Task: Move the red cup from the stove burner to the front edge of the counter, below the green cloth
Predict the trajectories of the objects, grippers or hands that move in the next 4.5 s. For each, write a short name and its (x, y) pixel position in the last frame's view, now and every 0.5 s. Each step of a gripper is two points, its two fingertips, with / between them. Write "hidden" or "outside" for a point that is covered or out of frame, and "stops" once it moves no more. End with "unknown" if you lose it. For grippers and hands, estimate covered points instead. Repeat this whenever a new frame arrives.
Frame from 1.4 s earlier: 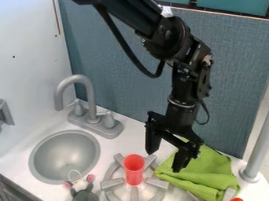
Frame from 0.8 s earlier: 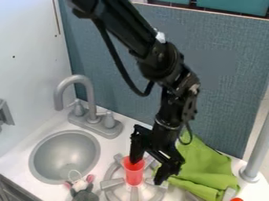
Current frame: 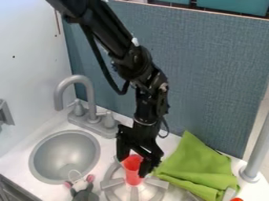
red cup: (134, 170) (134, 170) (134, 170) (133, 172) (136, 171) (148, 185) (154, 193) (156, 198) (157, 199) (157, 199)
black robot gripper: (121, 160)/(142, 177) (125, 164)/(146, 180) (129, 170)/(147, 185) (135, 178)/(142, 186) (139, 179)/(143, 183) (152, 194)/(156, 196) (157, 199)/(162, 199) (160, 199)/(164, 199) (161, 196)/(170, 199) (159, 183)/(181, 199)

